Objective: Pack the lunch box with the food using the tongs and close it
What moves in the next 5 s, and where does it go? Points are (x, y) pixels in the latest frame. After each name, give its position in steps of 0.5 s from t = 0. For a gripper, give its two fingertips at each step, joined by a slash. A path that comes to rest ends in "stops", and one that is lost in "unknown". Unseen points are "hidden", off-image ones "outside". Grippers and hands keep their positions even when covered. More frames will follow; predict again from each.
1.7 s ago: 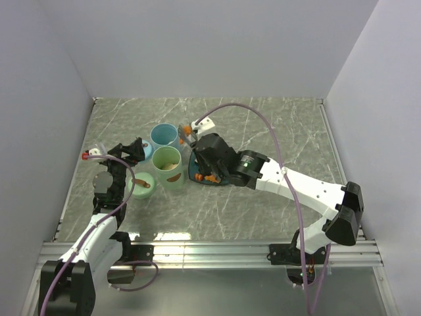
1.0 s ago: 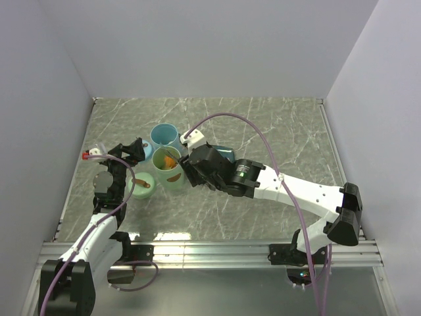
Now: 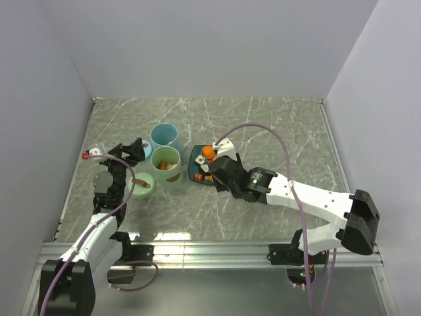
metal tongs: (222, 172) (219, 166) (217, 162) (214, 159) (213, 157) (202, 147) (190, 144) (186, 147) (203, 153) (210, 164) (214, 170)
orange salmon piece: (208, 152) (205, 150) (204, 148) hidden hidden (180, 121) (173, 124) hidden hidden hidden hidden
robot's right gripper: (219, 178)/(232, 173) (220, 171)/(232, 166) (216, 166)/(229, 161) (210, 164)/(222, 159) (215, 164)/(220, 162) (205, 148)/(210, 146) (185, 145)/(191, 142) (180, 149)/(192, 142) (200, 156)/(213, 150) (216, 175)/(229, 169) (211, 181)/(223, 175)

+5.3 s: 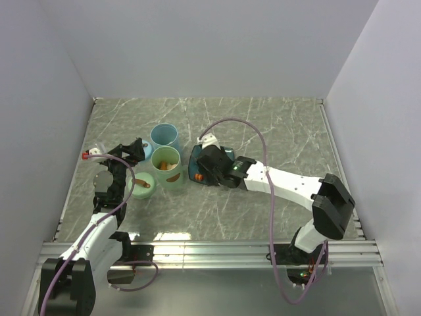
metal tongs: (212, 167) (210, 167) (210, 164) (209, 157) (201, 161) (193, 165) (203, 165) (221, 171) (230, 177) (230, 176) (228, 172)
sushi roll with green centre: hidden hidden hidden hidden (181, 143) (171, 157) (169, 164) stops
robot's right gripper: (209, 175)/(221, 168) (210, 176)/(219, 170) (210, 171)/(217, 167) (212, 158)/(219, 155) (197, 166)/(203, 161) (189, 170)/(200, 160) (198, 169)/(210, 160) (218, 175)/(231, 169) (230, 179)/(242, 176) (230, 182)/(241, 178) (231, 179)/(238, 177)

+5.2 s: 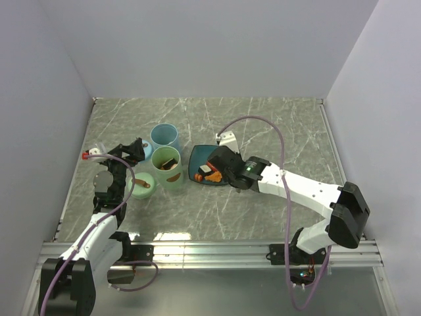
metal tongs: (228, 170) (204, 147) (188, 141) (187, 143) (191, 150) (205, 167) (216, 181) (220, 189) (217, 190) (215, 182) (213, 174)
sushi roll with red centre: hidden (179, 118) (171, 124) (166, 135) (162, 142) stops
robot's right gripper: (229, 170)/(236, 168) (207, 144)/(214, 140) (183, 145)/(190, 141) (178, 146)/(188, 139) (194, 151)/(205, 144) (214, 175)/(225, 169) (213, 186)/(223, 180) (217, 193)/(226, 187) (217, 193)/(224, 189) (217, 184)/(222, 181) (212, 176)/(219, 172)

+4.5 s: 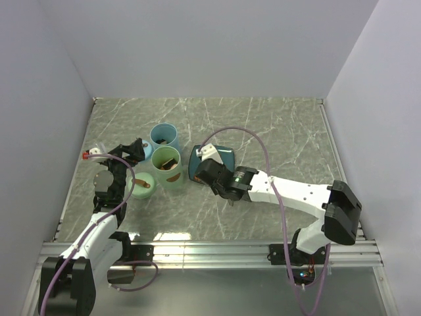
metal tongs: (214, 181) (213, 174) (214, 177) (213, 179) (213, 176) (210, 166) (197, 165) (192, 170) (208, 169) (223, 168) (224, 172)
black and white sushi roll: hidden hidden hidden hidden hidden (197, 150) (178, 147) (169, 160) stops
robot's right gripper: (217, 182)/(221, 179) (212, 177)/(220, 172) (212, 183)/(222, 177) (212, 186)/(221, 180) (212, 182)/(219, 178) (211, 164)/(218, 160) (194, 169)/(201, 163) (187, 175)/(198, 164) (205, 174)/(218, 166) (220, 173)/(232, 167) (221, 180)/(230, 175)

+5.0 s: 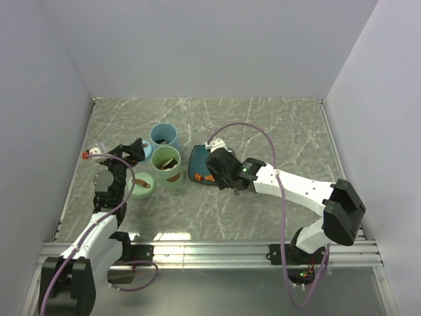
metal tongs: (224, 172) (224, 171) (222, 163) (213, 151) (196, 134) (188, 134) (182, 138) (207, 150) (220, 166) (223, 173) (224, 175)
red sausage: hidden hidden (210, 148) (201, 139) (181, 119) hidden hidden hidden hidden hidden hidden
robot's right gripper: (221, 180)/(230, 175) (224, 178)/(229, 175) (220, 164)/(225, 161) (217, 158)/(222, 155) (200, 140)/(205, 136) (181, 142)/(186, 138) (178, 143)/(186, 136) (205, 154)/(215, 148) (217, 168)/(227, 164) (221, 177)/(231, 174) (222, 177)/(232, 173)

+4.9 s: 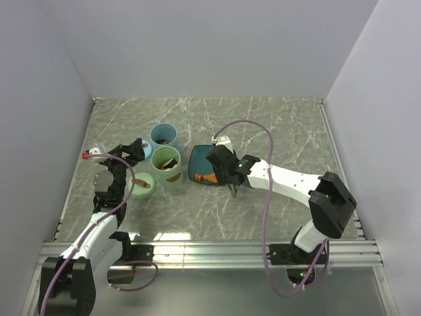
metal tongs: (224, 175) (224, 173) (222, 159) (205, 162) (196, 169) (195, 171) (206, 176) (220, 181) (218, 187) (218, 192) (217, 189)
small orange shrimp: hidden hidden (212, 134) (187, 139) (176, 149) hidden hidden hidden hidden hidden hidden
robot's right gripper: (222, 176)/(232, 173) (223, 176)/(230, 173) (222, 166)/(227, 164) (206, 161)/(212, 158) (195, 175)/(201, 170) (194, 177)/(201, 170) (206, 169)/(215, 163) (218, 185)/(227, 180) (215, 191)/(223, 186) stops

